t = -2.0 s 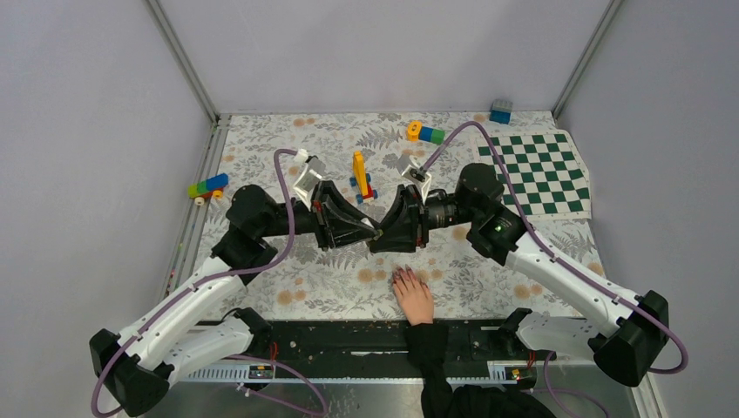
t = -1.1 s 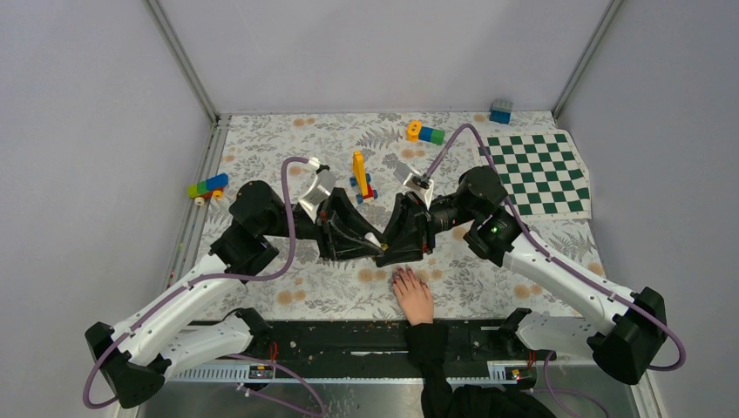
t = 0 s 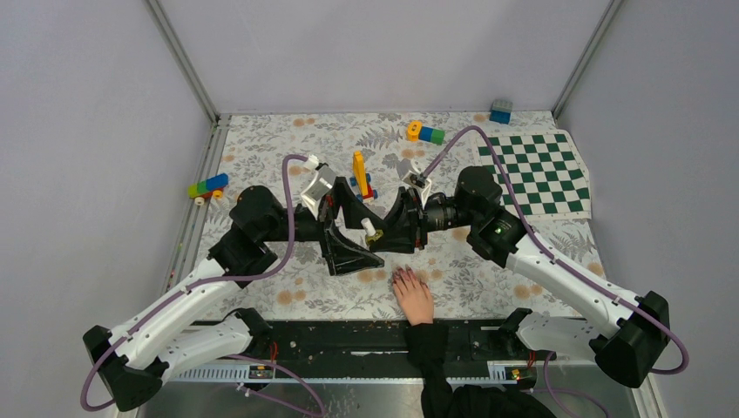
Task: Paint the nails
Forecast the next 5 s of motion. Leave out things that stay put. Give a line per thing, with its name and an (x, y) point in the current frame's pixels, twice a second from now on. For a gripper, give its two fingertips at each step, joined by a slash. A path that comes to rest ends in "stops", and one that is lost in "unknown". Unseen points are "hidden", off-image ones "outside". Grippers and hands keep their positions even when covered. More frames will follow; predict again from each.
robot's left gripper: (387, 223)/(385, 258) (386, 221)/(384, 255) (385, 218)/(384, 252) (382, 214)/(383, 248) (381, 213)/(383, 244) (381, 210)/(384, 239) (381, 208)/(385, 233) (380, 207)/(385, 231) (376, 190)/(386, 211) (372, 183)/(387, 203) (366, 182)/(382, 202)
robot's right gripper: (369, 248)/(367, 240) (368, 245)/(367, 237) (367, 243)/(366, 234) (365, 239)/(365, 231) (365, 239)/(365, 230) (365, 237)/(365, 228) (364, 235)/(365, 226) (365, 235)/(365, 226) (365, 238)/(365, 228) (366, 241)/(365, 231) (366, 229)/(368, 221)

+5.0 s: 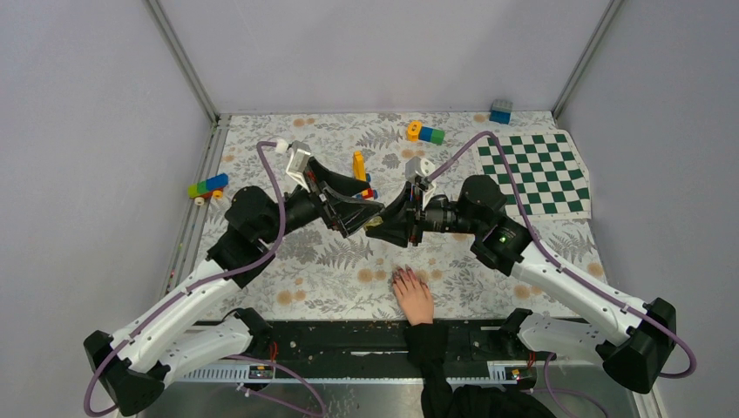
nail polish bottle with white cap: (371, 219) (376, 211) (376, 211) (375, 214) (374, 218) (372, 226) (371, 229) (373, 234) (375, 227) (378, 209) (379, 208)
robot's left gripper: (368, 182)/(383, 202) (361, 189)/(374, 196) (369, 193)/(376, 196) (374, 196)/(377, 197) (378, 200)/(380, 202) (377, 210)/(378, 214) (378, 214)/(379, 219) (380, 228)/(379, 234) (382, 210)/(383, 245) (364, 196)/(375, 224) (362, 189)/(375, 196)
robot's right gripper: (366, 232)/(367, 223) (369, 222)/(372, 213) (370, 222)/(373, 214) (369, 223)/(373, 215) (368, 228)/(371, 220) (367, 237)/(368, 229) (364, 242)/(364, 234) (367, 255)/(364, 247) (367, 244)/(366, 235) (369, 228)/(371, 219) (369, 216)/(374, 209)

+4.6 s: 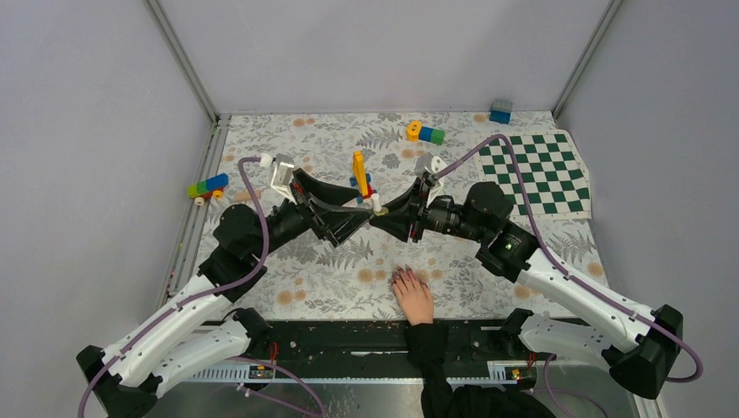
nail polish bottle with white cap: (379, 208) (379, 208) (379, 209) (378, 208) (379, 210) (377, 225) (375, 245) (375, 248) (378, 233) (384, 210) (383, 206)
robot's left gripper: (359, 190)/(373, 209) (365, 191)/(379, 197) (372, 196)/(382, 199) (377, 197)/(381, 198) (378, 199)/(381, 200) (382, 214)/(383, 217) (381, 242)/(379, 247) (382, 242)/(376, 255) (384, 222)/(377, 264) (367, 200)/(376, 229) (359, 190)/(379, 197)
robot's right gripper: (369, 219)/(373, 211) (369, 218)/(374, 211) (370, 218)/(375, 211) (370, 218)/(375, 210) (370, 219)/(375, 212) (369, 236)/(370, 228) (374, 264)/(369, 254) (374, 265)/(367, 256) (376, 255)/(372, 245) (378, 222)/(381, 213) (375, 213)/(381, 206)

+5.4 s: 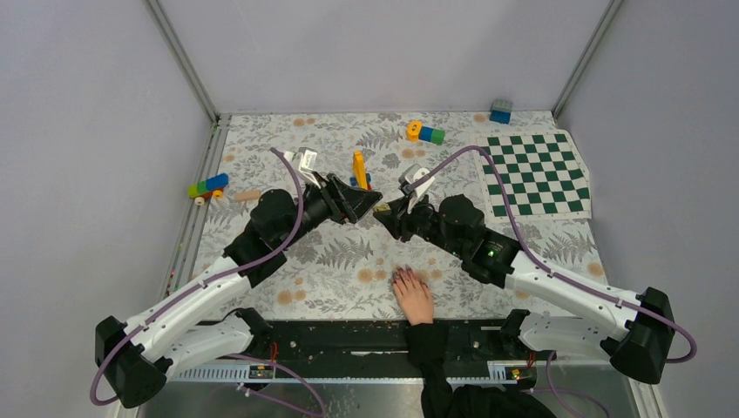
nail polish bottle with white cap: (381, 206) (379, 206) (379, 206) (381, 206) (381, 207) (382, 211) (380, 224) (378, 239) (378, 241) (381, 231) (384, 216)
robot's left gripper: (366, 190)/(380, 192) (373, 191)/(380, 192) (375, 191)/(379, 192) (377, 194)/(382, 194) (379, 195)/(383, 196) (381, 199)/(384, 201) (387, 213)/(388, 218) (384, 234)/(382, 240) (386, 239)/(384, 246) (390, 220)/(380, 261) (377, 205)/(380, 234)
robot's right gripper: (374, 213)/(381, 206) (374, 212)/(381, 205) (375, 212)/(381, 205) (376, 214)/(382, 207) (375, 215)/(382, 208) (374, 219)/(380, 212) (373, 236)/(374, 228) (376, 255)/(372, 247) (379, 260)/(373, 252) (375, 244)/(373, 235) (376, 233)/(376, 223)

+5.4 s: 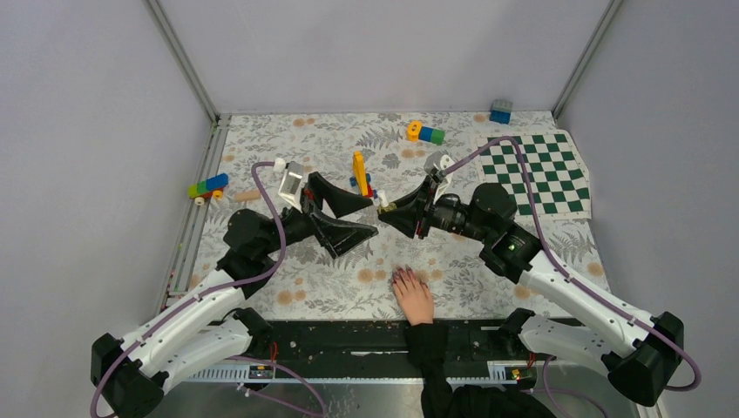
nail polish bottle with white cap: (386, 204) (384, 205) (383, 206) (381, 208) (382, 209) (383, 211) (382, 227) (389, 249) (382, 241) (377, 235) (375, 230)
robot's left gripper: (372, 200)/(377, 227) (363, 194)/(380, 203) (370, 196)/(386, 200) (377, 198)/(385, 200) (379, 200)/(382, 200) (383, 202)/(385, 204) (388, 225)/(388, 230) (396, 245)/(394, 252) (403, 233)/(390, 271) (392, 208)/(391, 253) (374, 185)/(385, 216)
robot's right gripper: (379, 215)/(382, 208) (375, 217)/(381, 210) (374, 212)/(381, 205) (374, 215)/(381, 208) (374, 216)/(381, 209) (375, 221)/(380, 213) (376, 247)/(374, 238) (384, 267)/(378, 257) (380, 262)/(374, 253) (372, 251)/(368, 242) (368, 244)/(366, 235)

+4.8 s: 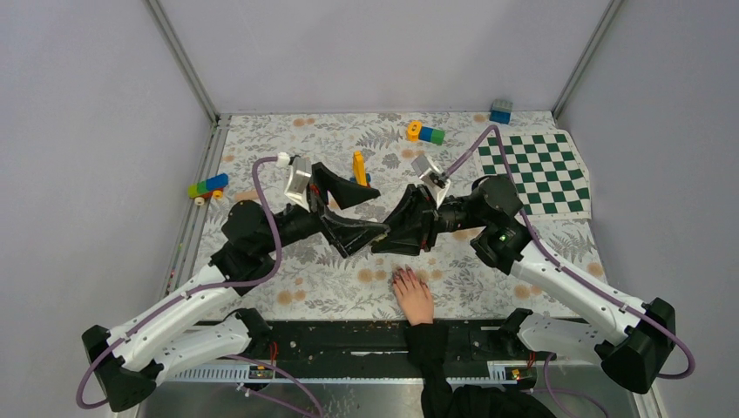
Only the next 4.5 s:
nail polish bottle with white cap: (376, 233) (376, 221) (380, 207) (382, 206) (381, 206) (383, 209) (383, 221) (379, 243) (378, 248) (375, 240)
robot's left gripper: (379, 191)/(389, 224) (373, 186)/(385, 214) (371, 190)/(386, 197) (375, 193)/(385, 196) (379, 196)/(383, 197) (383, 199)/(386, 200) (386, 214)/(388, 218) (385, 239)/(383, 244) (384, 243)/(382, 249) (380, 228)/(372, 268)
robot's right gripper: (370, 247)/(367, 238) (366, 229)/(368, 221) (372, 215)/(378, 208) (374, 214)/(380, 207) (375, 214)/(382, 207) (377, 216)/(383, 209) (373, 235)/(374, 227) (373, 261)/(369, 252) (374, 265)/(369, 256) (370, 256)/(366, 247)

